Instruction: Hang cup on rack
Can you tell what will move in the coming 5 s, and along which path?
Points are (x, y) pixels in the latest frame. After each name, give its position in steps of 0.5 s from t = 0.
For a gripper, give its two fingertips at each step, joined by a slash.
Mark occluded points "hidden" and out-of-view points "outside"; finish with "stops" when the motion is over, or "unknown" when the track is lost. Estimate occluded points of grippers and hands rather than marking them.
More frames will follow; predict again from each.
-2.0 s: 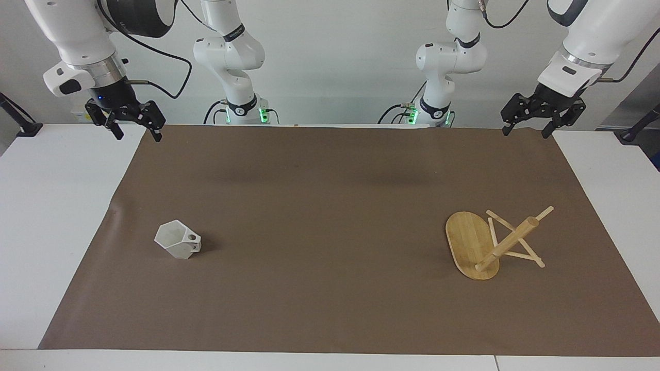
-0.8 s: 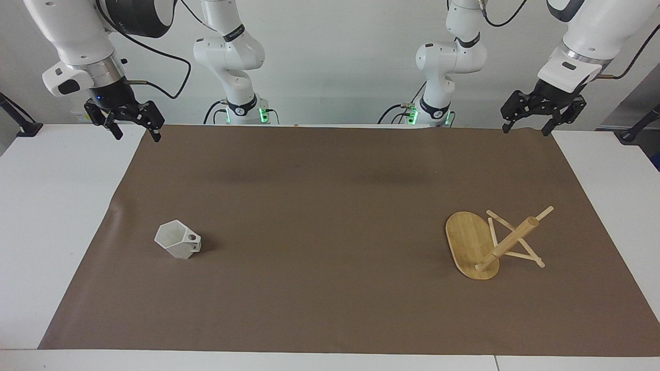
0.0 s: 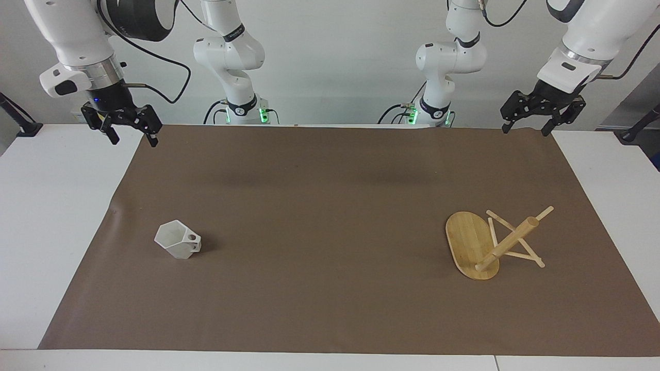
white hexagonal cup: (177, 239) (177, 239) (177, 239) (177, 239) (177, 239) (177, 239) (178, 239) (180, 239) (180, 239) (177, 227) (172, 209)
robot's right gripper: (117, 143)/(153, 145) (118, 167)/(154, 169) (126, 205)/(160, 208) (137, 228)/(169, 231) (141, 237)/(172, 239) (143, 240)/(174, 241) (153, 241)/(170, 242) (163, 242)/(165, 242) (163, 242)/(164, 242) (158, 231)/(160, 231) (154, 212)/(155, 212)

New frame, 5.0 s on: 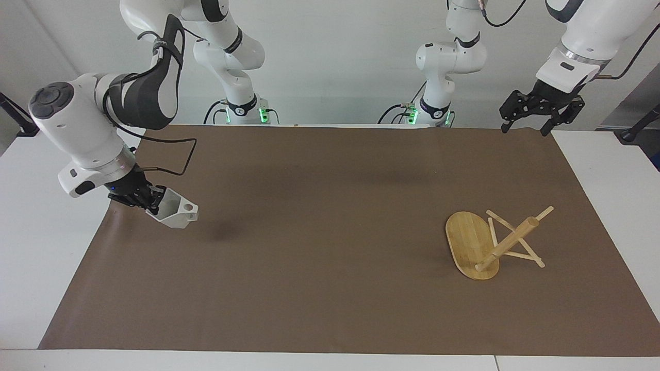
white hexagonal cup: (172, 208) (161, 190) (192, 183) (261, 169) (333, 154) (396, 142) (422, 130) (425, 121) stops
robot's left gripper: (506, 130)/(543, 133) (502, 130)/(539, 133) (502, 130)/(539, 133) (502, 130)/(539, 133) (494, 134)/(531, 143) (470, 138)/(504, 154) (455, 133)/(485, 155) (461, 131)/(486, 156) (450, 128)/(471, 153) (438, 124)/(457, 149) (425, 119)/(443, 145)
robot's right gripper: (154, 212)/(155, 212) (142, 192)/(144, 192) (175, 188)/(177, 188) (244, 176)/(245, 176) (317, 164)/(318, 164) (379, 152)/(380, 151) (404, 141)/(405, 140) (408, 134)/(410, 133) stops

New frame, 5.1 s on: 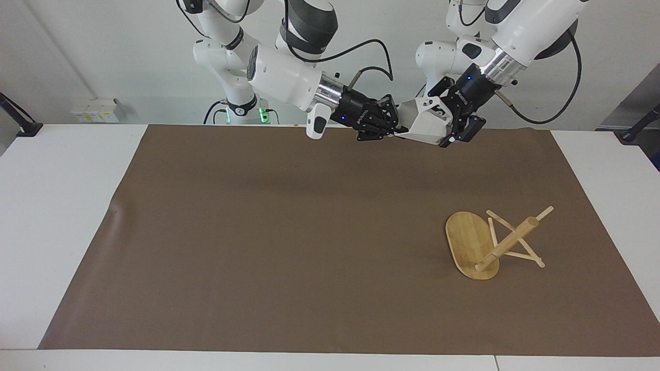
white hexagonal cup: (423, 121) (423, 121) (423, 120) (424, 120) (424, 119) (425, 119) (425, 118) (426, 118) (428, 120) (432, 122) (440, 130)
robot's left gripper: (425, 119)/(442, 145) (423, 118)/(441, 144) (422, 118)/(441, 145) (421, 120)/(440, 147) (422, 119)/(441, 145) (424, 123)/(438, 143) (424, 123)/(438, 143) (425, 122)/(439, 142) (429, 123)/(444, 143) (432, 124)/(446, 144) (440, 130)/(456, 150)
robot's right gripper: (406, 135)/(407, 134) (405, 135)/(406, 134) (405, 135)/(406, 133) (406, 134)/(407, 133) (406, 134)/(407, 133) (406, 134)/(407, 133) (406, 133)/(408, 132) (407, 133)/(408, 132) (399, 139)/(414, 125) (390, 142)/(414, 119) (330, 186)/(359, 163)

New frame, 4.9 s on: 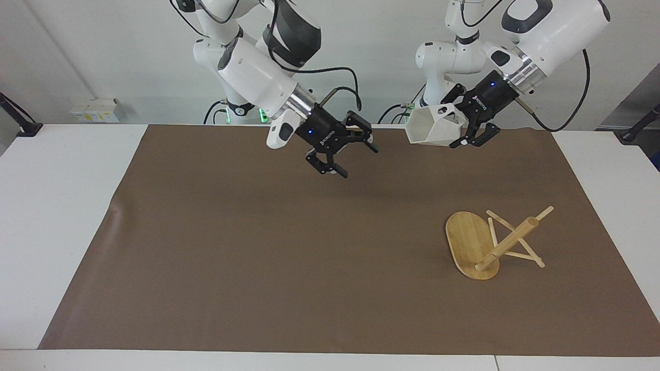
white hexagonal cup: (436, 125) (452, 148) (448, 168) (455, 197) (454, 211) (454, 217) (460, 218) (469, 219) (475, 221) (480, 226) (482, 228)
robot's left gripper: (436, 127)/(451, 147) (451, 142)/(471, 160) (442, 158)/(466, 171) (448, 188)/(473, 198) (441, 206)/(466, 214) (443, 210)/(468, 218) (446, 211)/(470, 219) (453, 212)/(477, 219) (455, 212)/(479, 219) (460, 216)/(483, 223) (459, 219)/(479, 225)
robot's right gripper: (348, 174)/(376, 151) (279, 206)/(310, 188) (203, 208)/(239, 198) (153, 185)/(189, 181) (133, 136)/(171, 134) (132, 142)/(170, 141) (126, 142)/(163, 142) stops

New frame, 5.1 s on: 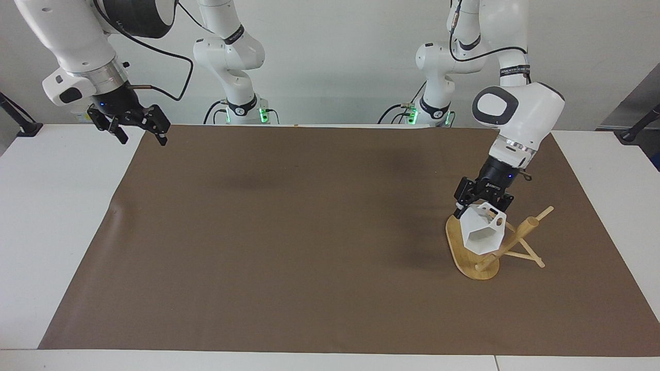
white hexagonal cup: (483, 228) (491, 229) (491, 229) (491, 233) stops
robot's left gripper: (460, 219)/(480, 225) (467, 219)/(486, 225) (468, 219)/(486, 225) (466, 217)/(489, 224) (466, 216)/(492, 224) (493, 200)/(524, 209) (512, 156)/(549, 161) (505, 124)/(544, 127) (494, 118)/(532, 122) (505, 114)/(542, 117) (507, 111)/(544, 114)

